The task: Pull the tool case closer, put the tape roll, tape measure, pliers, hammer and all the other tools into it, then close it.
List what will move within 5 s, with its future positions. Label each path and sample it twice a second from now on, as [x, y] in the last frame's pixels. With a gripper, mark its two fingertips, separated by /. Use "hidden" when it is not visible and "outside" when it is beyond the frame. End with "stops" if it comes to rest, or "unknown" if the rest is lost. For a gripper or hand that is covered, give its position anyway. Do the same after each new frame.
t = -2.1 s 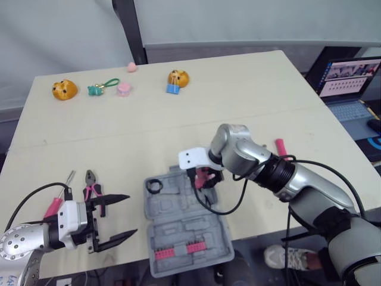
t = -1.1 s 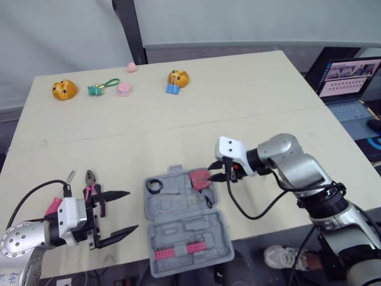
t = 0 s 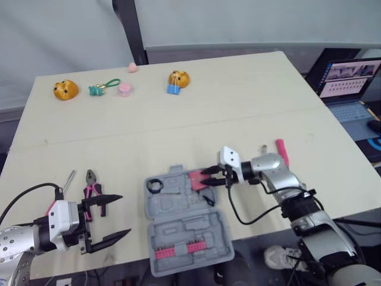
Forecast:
pink tape measure: [199, 180] [201, 180] [202, 180] [204, 181] [205, 181] stops
pink and black pliers: [93, 193] [95, 192] [97, 191] [99, 189] [100, 190] [101, 190] [102, 190] [102, 190] [102, 190] [102, 189] [104, 188]
black tape roll: [155, 186] [156, 185] [158, 185] [159, 185] [160, 185] [161, 185] stops
clear tester screwdriver: [265, 161] [266, 162] [268, 163] [270, 164] [270, 165] [270, 166] stops
left gripper: [123, 197]/[132, 229] [125, 197]/[134, 229] [126, 197]/[136, 228] [127, 198]/[138, 228] [125, 203]/[136, 233] [122, 208]/[135, 238] [106, 202]/[126, 219] [79, 197]/[108, 195] [76, 198]/[105, 190] [86, 196]/[112, 190] [94, 192]/[118, 188]
right gripper: [201, 172]/[199, 182] [213, 179]/[212, 189] [226, 185]/[224, 196] [239, 192]/[236, 204] [251, 212]/[248, 224] [263, 232]/[260, 244] [259, 212]/[255, 238] [246, 184]/[243, 218] [247, 177]/[243, 210] [252, 178]/[248, 212] [255, 182]/[249, 216]

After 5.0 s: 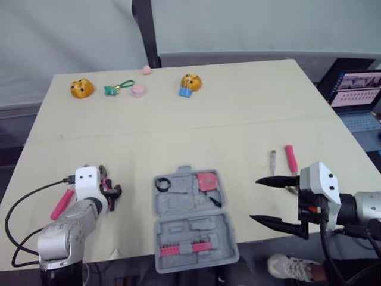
pink and black pliers: [104, 188] [105, 186] [115, 183] [159, 180] [185, 182] [191, 183] [191, 184] [190, 184] [190, 185] [188, 185] [190, 191]
left gripper: [94, 192]/[118, 188] [97, 187]/[116, 186] [112, 181]/[124, 184] [164, 172]/[167, 186] [185, 175]/[185, 193] [189, 175]/[190, 193] [188, 175]/[189, 194] [188, 175]/[189, 194] [188, 176]/[189, 197] [188, 165]/[188, 195] [136, 153]/[144, 186]
right gripper: [255, 182]/[249, 216] [255, 180]/[249, 214] [254, 176]/[247, 210] [240, 169]/[234, 199] [219, 171]/[212, 201] [205, 173]/[200, 204] [203, 171]/[198, 202] [201, 176]/[197, 201] [200, 181]/[198, 193] [200, 181]/[198, 193] [210, 186]/[207, 199]

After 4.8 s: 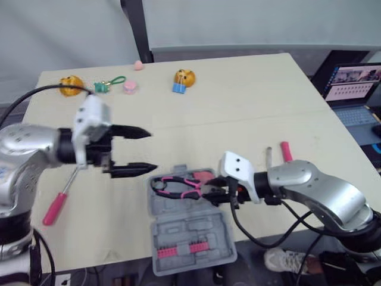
pink and black pliers: [183, 188] [200, 197] [192, 197] [185, 197] [179, 199] [173, 201] stops
clear tester screwdriver: [269, 164] [270, 164] hidden hidden [263, 161] stops
left gripper: [152, 135]/[158, 166] [113, 179]/[121, 214] [104, 194]/[114, 229] [95, 209]/[106, 244] [100, 211]/[110, 247] [92, 214]/[104, 251] [94, 216]/[105, 253] [95, 218]/[107, 254] [98, 216]/[110, 251] [101, 214]/[113, 248] [100, 216]/[112, 250]
right gripper: [204, 183]/[201, 195] [218, 190]/[216, 204] [207, 189]/[206, 201] [196, 188]/[196, 199] [189, 191]/[189, 200] [183, 192]/[183, 202] [184, 193]/[184, 203] [184, 191]/[184, 206] [182, 191]/[183, 205] [180, 194]/[180, 197] [175, 198]/[175, 201]

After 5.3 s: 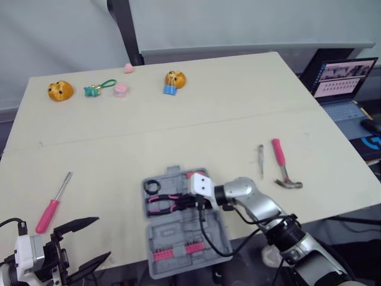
pink tape measure: [197, 181] [197, 183] [197, 184] [199, 184] [200, 184] [202, 183] [201, 183] [201, 183] [202, 182] [203, 181] [205, 179]
pink and black pliers: [174, 204] [174, 206] [174, 207] [175, 207] [176, 207] [178, 205] [178, 204] [177, 204] [178, 204] [179, 202] [181, 200]
grey tool case: [185, 222] [185, 224] [185, 225] [187, 226] [188, 225] [189, 223] [189, 223] [189, 222] [189, 222] [190, 220] [192, 217]
black tape roll: [152, 187] [152, 189] [152, 190] [153, 191] [155, 190] [157, 188] [156, 188] [156, 188] [156, 188] [158, 186] [160, 184]
clear tester screwdriver: [261, 161] [259, 165] [259, 166] [263, 165] [264, 165] stops
left gripper: [99, 218]/[111, 251] [101, 217]/[112, 251] [101, 217]/[113, 251] [115, 209]/[126, 242] [111, 225]/[121, 254] [111, 231]/[119, 249] [127, 231]/[127, 234] [140, 228]/[140, 230] [151, 223]/[150, 225] [157, 219]/[156, 221] [160, 216]/[158, 217]
right gripper: [175, 201]/[175, 204] [174, 204]/[174, 207] [173, 204]/[173, 207] [206, 193]/[206, 195] [241, 222]/[241, 224] [258, 231]/[258, 233] [253, 224]/[253, 226] [238, 209]/[239, 211] [225, 208]/[226, 210] [220, 207]/[220, 208] [219, 204]/[220, 206]

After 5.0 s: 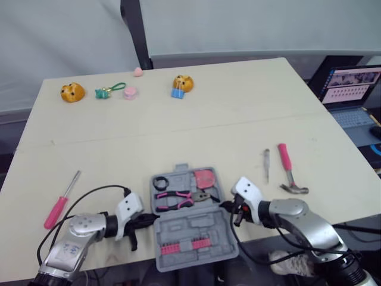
pink tape measure: [205, 179] [208, 172] [208, 169] [206, 166] [207, 163] [206, 162] [205, 161] [205, 160] [205, 160] [205, 160] [210, 161]
pink and black pliers: [181, 200] [185, 192] [185, 188] [185, 184] [185, 181] [184, 180] [184, 179] [183, 179] [183, 179] [183, 179] [187, 179]
grey tool case: [192, 217] [196, 209] [195, 204] [194, 200] [194, 196] [194, 195] [194, 194] [193, 194] [193, 194] [193, 194] [197, 194]
black tape roll: [160, 184] [165, 176] [165, 172] [164, 170] [165, 167] [164, 166] [164, 166] [163, 165] [163, 165] [163, 165] [167, 165]
left gripper: [160, 216]/[158, 217] [164, 206]/[163, 208] [164, 202]/[163, 204] [164, 198]/[163, 200] [164, 195]/[163, 197] [164, 194]/[163, 196] [164, 193]/[162, 195] [160, 193]/[159, 195] [146, 198]/[145, 200] [131, 203]/[131, 205] [119, 231]/[126, 244]
right gripper: [219, 204]/[220, 206] [221, 197]/[222, 199] [220, 193]/[221, 195] [219, 189]/[220, 191] [219, 187]/[220, 188] [218, 185]/[219, 187] [218, 184]/[219, 186] [221, 184]/[221, 186] [235, 192]/[235, 194] [250, 200]/[250, 202] [262, 218]/[257, 228]

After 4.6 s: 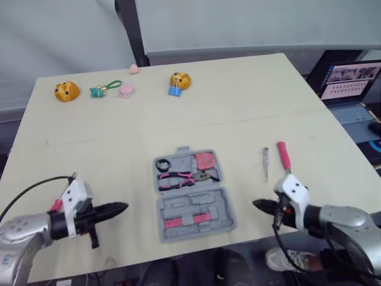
clear tester screwdriver: [266, 164] [272, 167] [272, 166] [271, 166] [270, 165] [268, 164] [266, 163] [265, 163] [265, 163] [267, 164] [252, 176]
left gripper: [128, 204]/[128, 206] [117, 238]/[126, 254] [105, 242]/[120, 264] [102, 235]/[112, 269] [121, 215]/[131, 250] [142, 194]/[153, 228] [144, 192]/[156, 224] [143, 192]/[156, 224] [142, 192]/[155, 224] [135, 191]/[147, 221] [121, 196]/[131, 226]
right gripper: [252, 201]/[252, 203] [264, 223]/[258, 234] [281, 219]/[270, 237] [286, 206]/[273, 226] [289, 186]/[271, 201] [291, 166]/[268, 175] [286, 162]/[261, 167] [280, 162]/[254, 164] [272, 162]/[256, 163] [268, 163]/[261, 165] [251, 173]/[247, 176]

